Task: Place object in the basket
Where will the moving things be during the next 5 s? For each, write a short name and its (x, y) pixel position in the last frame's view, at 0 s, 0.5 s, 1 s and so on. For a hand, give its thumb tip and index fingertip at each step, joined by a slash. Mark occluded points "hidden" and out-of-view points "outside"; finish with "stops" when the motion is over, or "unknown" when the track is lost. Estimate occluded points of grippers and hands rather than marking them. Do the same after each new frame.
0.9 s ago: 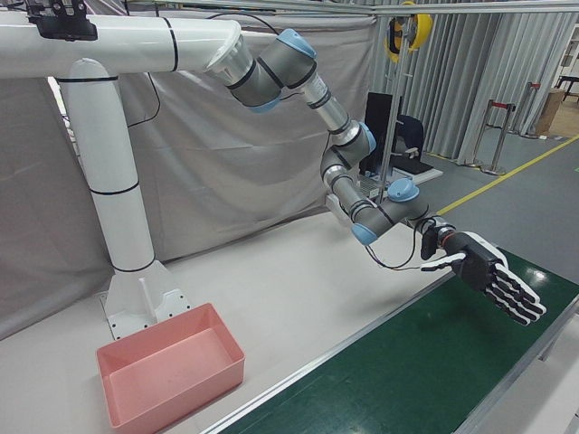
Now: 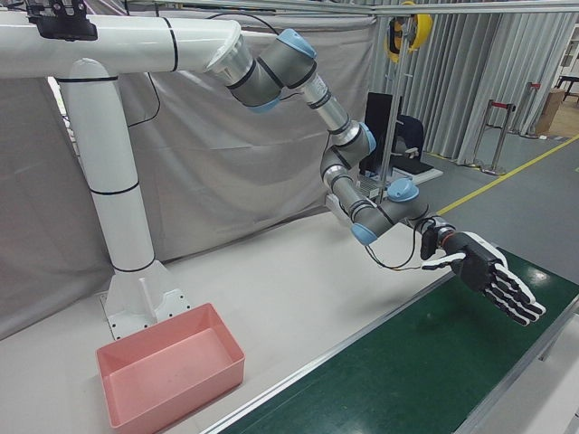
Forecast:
yellow-capped drink bottle: hidden hidden hidden hidden hidden hidden hidden hidden (269, 432) (285, 426) (317, 411)
five-fingered robot hand: (422, 267)/(545, 309) (422, 267)/(546, 310) (423, 267)/(546, 311) (423, 265)/(546, 311) (423, 264)/(546, 312) (421, 268)/(543, 318) (419, 273)/(540, 323) (422, 276)/(544, 329) (422, 277)/(545, 331) (416, 282)/(539, 341) (404, 292)/(526, 359)

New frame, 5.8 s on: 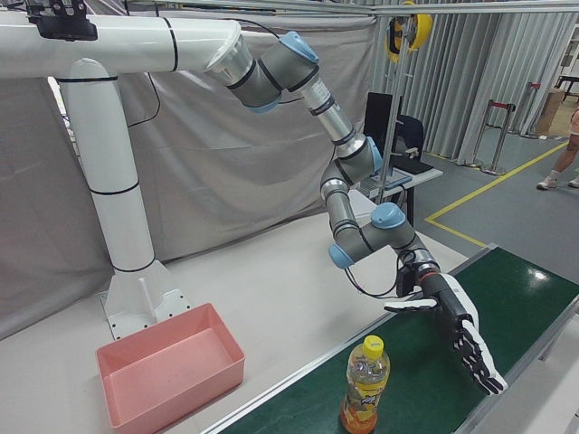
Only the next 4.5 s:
yellow-capped drink bottle: (365, 389) (387, 371) (408, 353) (396, 340) (367, 329) (334, 320) (266, 317) (198, 314) (173, 310) (186, 333)
five-fingered robot hand: (385, 307)/(506, 387) (378, 310)/(499, 391) (372, 312)/(492, 395) (356, 310)/(446, 372) (335, 305)/(384, 338) (309, 300)/(321, 309) (247, 291)/(245, 312) (186, 283)/(169, 315) (163, 278)/(138, 319) (156, 267)/(117, 320)

